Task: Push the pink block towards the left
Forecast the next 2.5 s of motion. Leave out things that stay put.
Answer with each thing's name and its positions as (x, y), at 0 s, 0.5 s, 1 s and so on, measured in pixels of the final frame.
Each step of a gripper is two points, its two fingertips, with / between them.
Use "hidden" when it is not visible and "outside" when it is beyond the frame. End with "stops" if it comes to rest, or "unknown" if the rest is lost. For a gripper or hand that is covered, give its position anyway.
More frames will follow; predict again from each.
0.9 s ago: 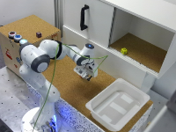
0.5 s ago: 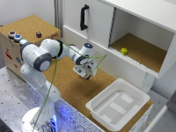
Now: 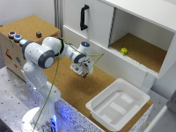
pink block: (78, 73) (73, 69) (67, 65) (66, 64) stops
gripper: (83, 71)/(83, 71) (77, 67)/(77, 67) (71, 64)/(71, 64) (69, 62)/(69, 62) (69, 58)/(67, 57) (70, 57)/(63, 54)

